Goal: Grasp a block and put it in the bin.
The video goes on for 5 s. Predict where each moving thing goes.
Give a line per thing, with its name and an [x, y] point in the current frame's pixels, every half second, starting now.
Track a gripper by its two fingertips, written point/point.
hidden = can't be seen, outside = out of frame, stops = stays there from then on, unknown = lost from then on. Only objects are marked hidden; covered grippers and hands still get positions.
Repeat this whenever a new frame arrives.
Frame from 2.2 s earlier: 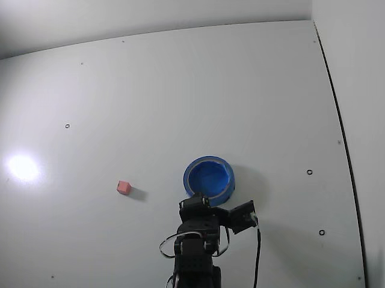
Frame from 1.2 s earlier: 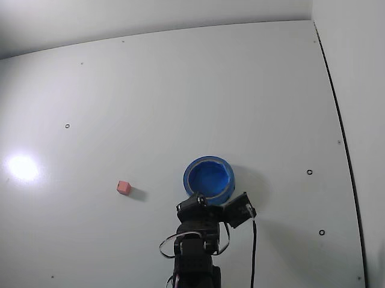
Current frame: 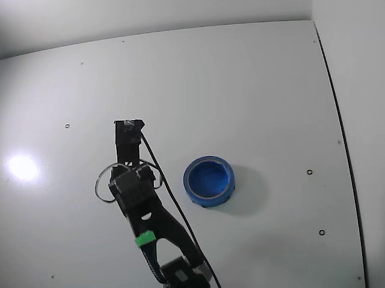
gripper: [132, 173]/[127, 192] [128, 165]/[123, 184] [127, 166]/[122, 184] [112, 184]/[109, 203] [125, 177]/[122, 195] [128, 175]/[124, 193] [132, 184]/[129, 201] [133, 184]/[131, 191] [118, 157]/[113, 163] [178, 155]/[170, 157] [215, 160]/[207, 161]

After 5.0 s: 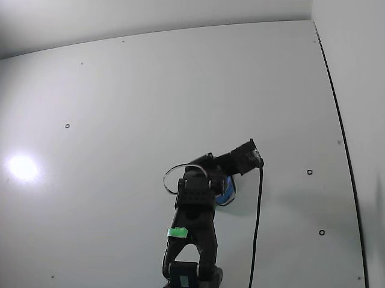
gripper: [215, 160]/[207, 161] [216, 173]/[208, 174] [215, 156]/[214, 156] [203, 130]/[203, 130] [211, 165]/[211, 165] [188, 181]/[188, 181] [191, 198]/[191, 198] stops

